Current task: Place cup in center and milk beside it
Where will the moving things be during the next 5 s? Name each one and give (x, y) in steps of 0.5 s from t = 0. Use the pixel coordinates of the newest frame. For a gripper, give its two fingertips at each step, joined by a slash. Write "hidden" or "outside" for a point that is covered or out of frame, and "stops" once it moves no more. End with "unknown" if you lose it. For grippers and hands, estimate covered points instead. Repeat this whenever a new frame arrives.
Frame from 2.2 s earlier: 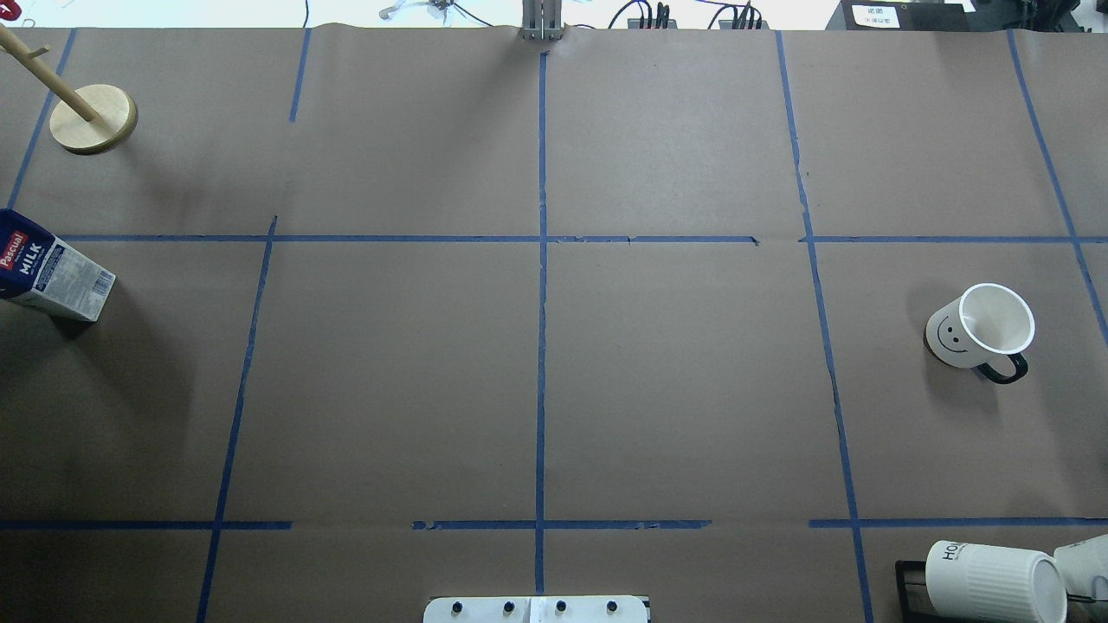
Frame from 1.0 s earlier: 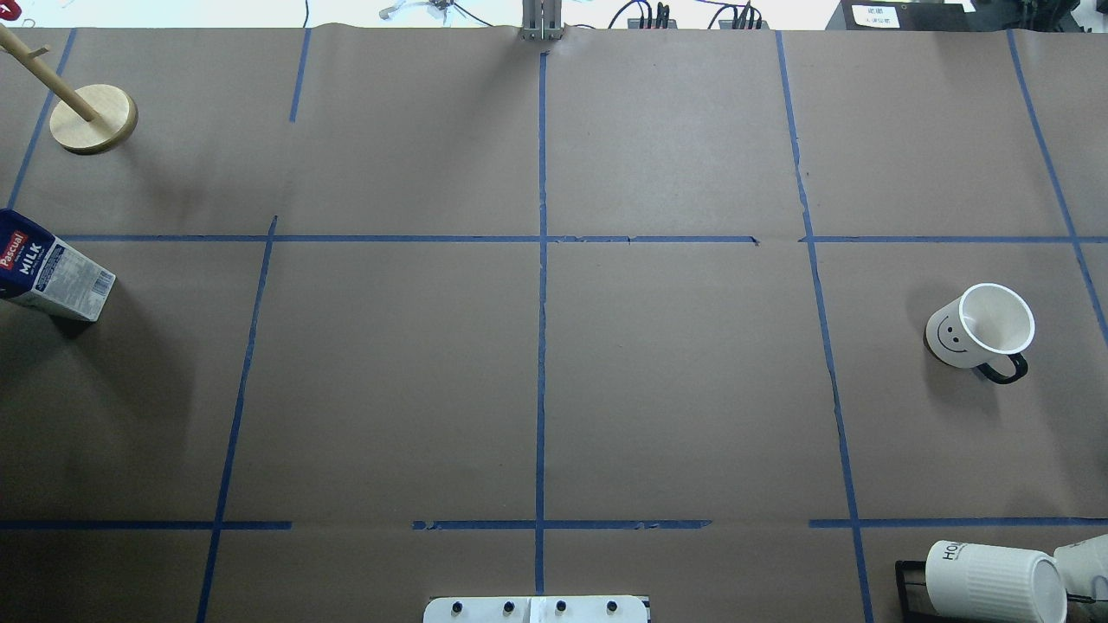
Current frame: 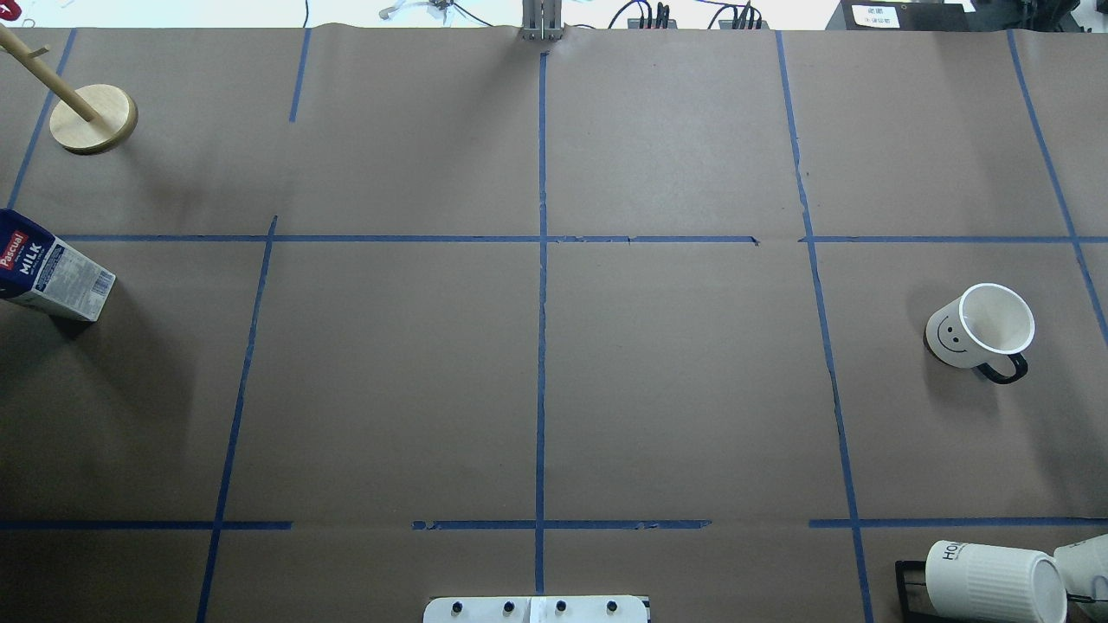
white smiley mug with black handle: (980, 329) (980, 329) (980, 329) (980, 329) (980, 329) (977, 317) (920, 274) (780, 232) (653, 232) (596, 239) (586, 251)
robot's right gripper: outside (1083, 279)/outside (1021, 314)/(1086, 316) (994, 325)/(1056, 326) (989, 329)/(1033, 329) (1001, 322)/(1006, 322) (982, 270)/(987, 271) (774, 235)/(779, 236) (655, 242)/(659, 244) (605, 256)/(609, 258) (590, 270)/(595, 273)

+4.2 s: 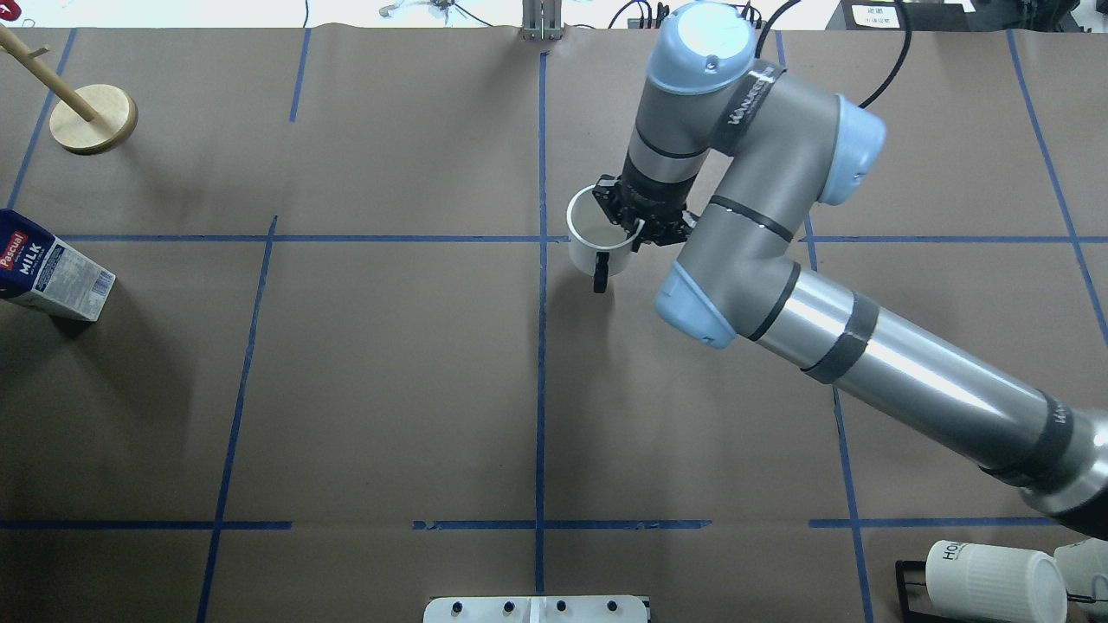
white smiley mug with black handle: (602, 232) (592, 244) (582, 256) (572, 267) stops
blue and white milk carton: (50, 268) (50, 268) (50, 268) (50, 268) (50, 268) (50, 268) (50, 268) (50, 268) (50, 268) (51, 260) (55, 235)
robot's left gripper: outside outside outside outside outside outside outside outside outside/(7, 241) outside/(10, 248) outside
robot's right gripper: (632, 246)/(636, 248) (595, 264)/(600, 266) (585, 272)/(599, 279) (565, 254)/(623, 281) (611, 202)/(672, 235) (722, 174)/(789, 205) (801, 155)/(876, 179) (866, 134)/(942, 160) (919, 121)/(996, 147) (939, 121)/(1016, 145) (1042, 145)/outside

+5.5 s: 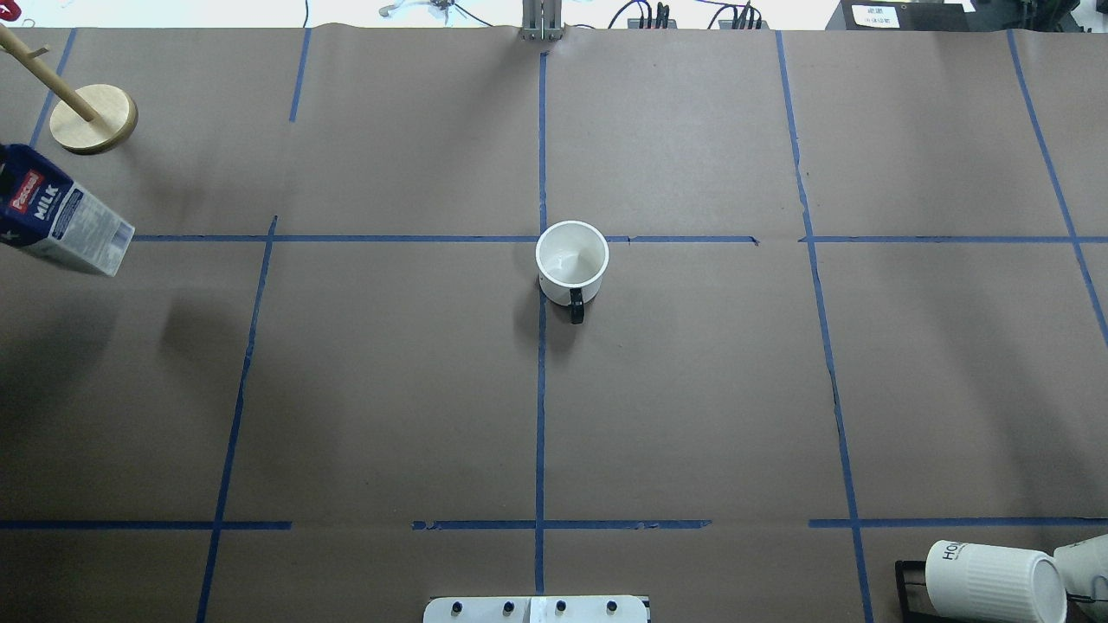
blue and white milk carton: (59, 213) (169, 195) (343, 236) (435, 234) (489, 236) (503, 248) (505, 255) stops
robot's left gripper: outside/(13, 186) (124, 168)/(162, 167) (317, 209)/(353, 203) (412, 204)/(447, 198) (468, 208)/(501, 202) (481, 226)/(513, 220) (476, 229)/(524, 221) (461, 220)/(535, 207) (376, 194)/(458, 183) (202, 169)/(291, 168) (19, 156)/(116, 169)

